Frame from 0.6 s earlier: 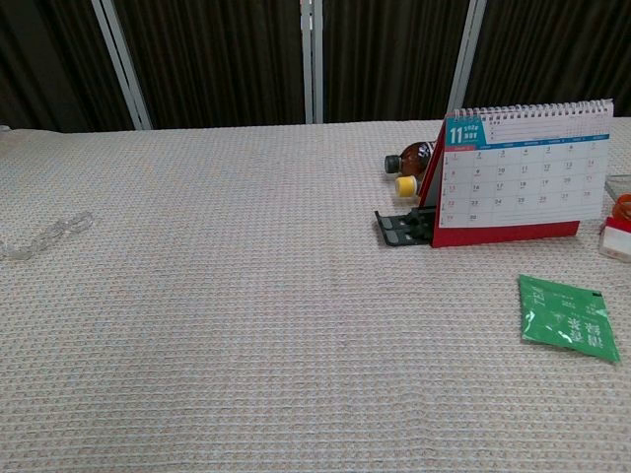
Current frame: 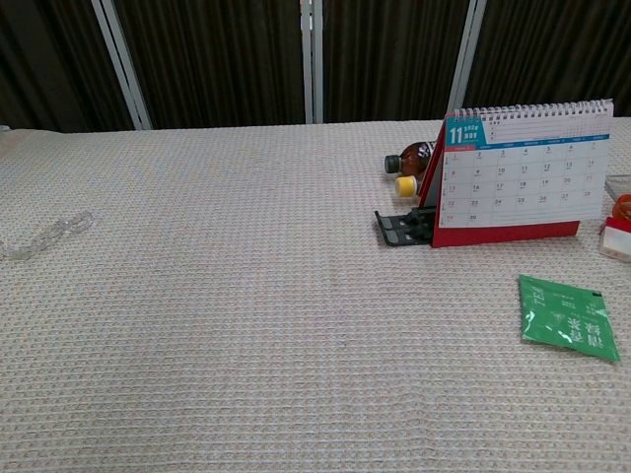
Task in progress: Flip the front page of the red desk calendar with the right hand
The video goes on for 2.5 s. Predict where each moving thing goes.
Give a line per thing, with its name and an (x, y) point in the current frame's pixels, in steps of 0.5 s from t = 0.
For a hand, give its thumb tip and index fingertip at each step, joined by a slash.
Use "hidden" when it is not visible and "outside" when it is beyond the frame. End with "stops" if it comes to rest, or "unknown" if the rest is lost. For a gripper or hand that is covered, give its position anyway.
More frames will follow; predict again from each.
white calendar page: (525, 168) (525, 168) (526, 168) (531, 153) (533, 90) (537, 58)
right hand: outside outside outside (582, 234)/(592, 181) (562, 189)/(572, 133) (549, 83)/(537, 31)

